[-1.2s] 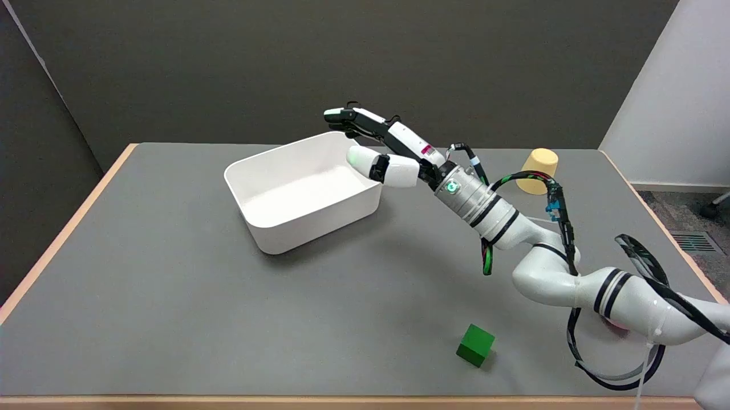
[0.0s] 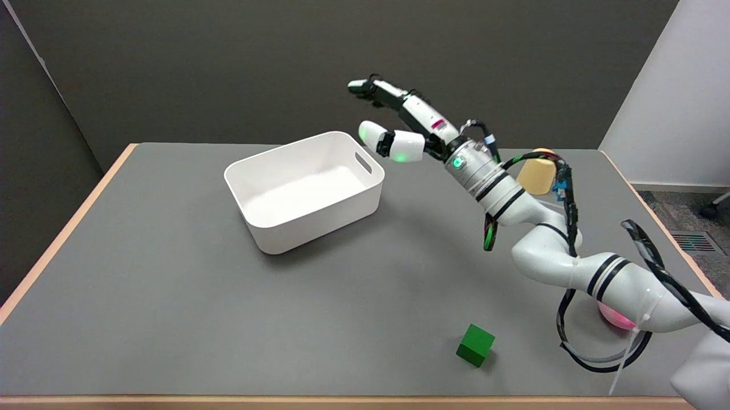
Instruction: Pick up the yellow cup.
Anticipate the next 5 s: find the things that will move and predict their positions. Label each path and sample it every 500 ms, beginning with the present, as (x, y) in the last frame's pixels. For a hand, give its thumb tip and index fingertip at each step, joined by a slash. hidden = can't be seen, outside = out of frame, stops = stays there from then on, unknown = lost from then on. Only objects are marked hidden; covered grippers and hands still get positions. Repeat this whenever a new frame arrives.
yellow cup: (537, 171) (537, 171) (537, 171) (537, 171) (537, 171) (537, 171) (537, 171) (537, 172) (533, 179) (529, 186) (526, 190)
five-fingered robot hand: (363, 128)/(349, 85) (406, 101)/(408, 49) (449, 105)/(458, 55) (491, 116)/(506, 70) (534, 128)/(554, 85) (525, 144)/(545, 105) (517, 160)/(536, 125) (510, 171)/(527, 139) (506, 175)/(521, 151) (499, 174)/(516, 155) (487, 170)/(506, 150)

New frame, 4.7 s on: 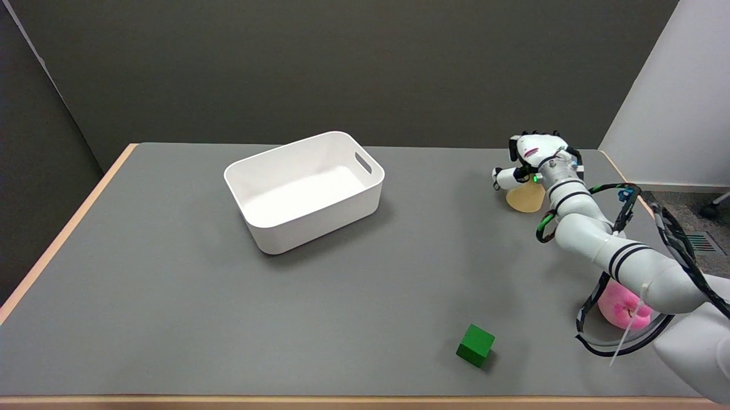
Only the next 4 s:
five-fingered robot hand: (495, 173)/(513, 154) (483, 168)/(500, 148) (478, 167)/(490, 142) (488, 168)/(501, 141) (504, 173)/(516, 143) (513, 180)/(526, 151) (513, 192)/(527, 163) (505, 198)/(528, 163) (501, 202)/(528, 163)

